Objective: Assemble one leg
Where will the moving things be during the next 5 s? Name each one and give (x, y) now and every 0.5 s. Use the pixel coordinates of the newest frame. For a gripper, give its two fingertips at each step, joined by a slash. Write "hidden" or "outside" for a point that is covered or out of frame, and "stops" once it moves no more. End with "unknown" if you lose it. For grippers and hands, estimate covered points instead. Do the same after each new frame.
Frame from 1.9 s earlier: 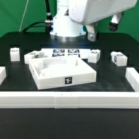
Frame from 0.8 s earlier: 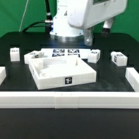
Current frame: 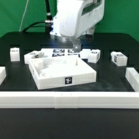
white square tabletop: (61, 71) (61, 71) (61, 71) (61, 71) (61, 71) (61, 71) (61, 71) (61, 71) (62, 72) (62, 73) (66, 74)
gripper: (79, 51)/(87, 42) (79, 51)/(85, 43) (79, 51)/(85, 43) (74, 56)/(69, 49) (73, 57)/(67, 50) (68, 58)/(62, 50) (61, 61)/(56, 53) (58, 62)/(53, 53) (55, 68)/(51, 58) (54, 66)/(52, 61) (53, 64)/(52, 63)

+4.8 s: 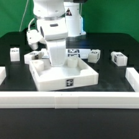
white square tabletop: (62, 73) (71, 75) (80, 76) (89, 78) (97, 80) (104, 82) stops
gripper: (53, 64)/(53, 63) (53, 64)/(52, 63) (67, 65)/(66, 64) (86, 67)/(86, 66) (96, 70)/(95, 69) (97, 73)/(95, 68) (98, 76)/(94, 65) (97, 71)/(95, 61) (101, 58)/(102, 49) (98, 58)/(103, 50) (104, 56)/(119, 52)

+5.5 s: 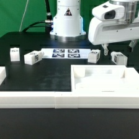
white table leg with tags: (119, 58) (119, 58) (119, 58) (119, 58) (119, 58) (119, 58) (120, 53) (123, 48) (126, 50) (129, 47) (130, 45)
gripper: (110, 54)/(127, 52) (109, 53)/(127, 51) (111, 53)/(128, 51) (110, 58)/(127, 55) (112, 58)/(125, 56) (115, 57)/(122, 56) (116, 52)/(124, 50) (118, 47)/(126, 46) (122, 47)/(130, 46) (124, 46)/(132, 45) (122, 42)/(130, 40)

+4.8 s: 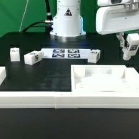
white table leg with tags: (131, 46) (128, 42) (127, 40) (129, 45) (131, 53) (133, 60) (133, 63) (132, 66) (132, 71) (132, 72) (132, 73)
gripper: (125, 45)/(133, 44) (122, 41)/(131, 40) (120, 39)/(129, 37) (123, 40)/(131, 38) (119, 44)/(128, 43) (129, 56)/(138, 55) (128, 61)/(137, 60) (127, 65)/(136, 64) (125, 71)/(134, 69) (125, 72)/(135, 70) (119, 73)/outside

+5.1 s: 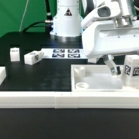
gripper: (119, 73)/outside (122, 62)/outside (124, 63)/outside (124, 63)/outside (124, 65)/outside (128, 63)/(138, 60) (126, 63)/(138, 61) (126, 65)/(138, 65) (129, 64)/outside (123, 66)/outside (120, 70)/outside

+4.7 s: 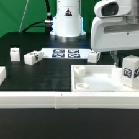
gripper: (122, 67)/outside (122, 70)/outside (128, 68)/(136, 65) (127, 68)/(137, 65) (124, 67)/(137, 66) (126, 65)/(136, 68) (128, 65)/(135, 69) (120, 64)/outside (120, 67)/outside (121, 69)/outside (128, 68)/outside

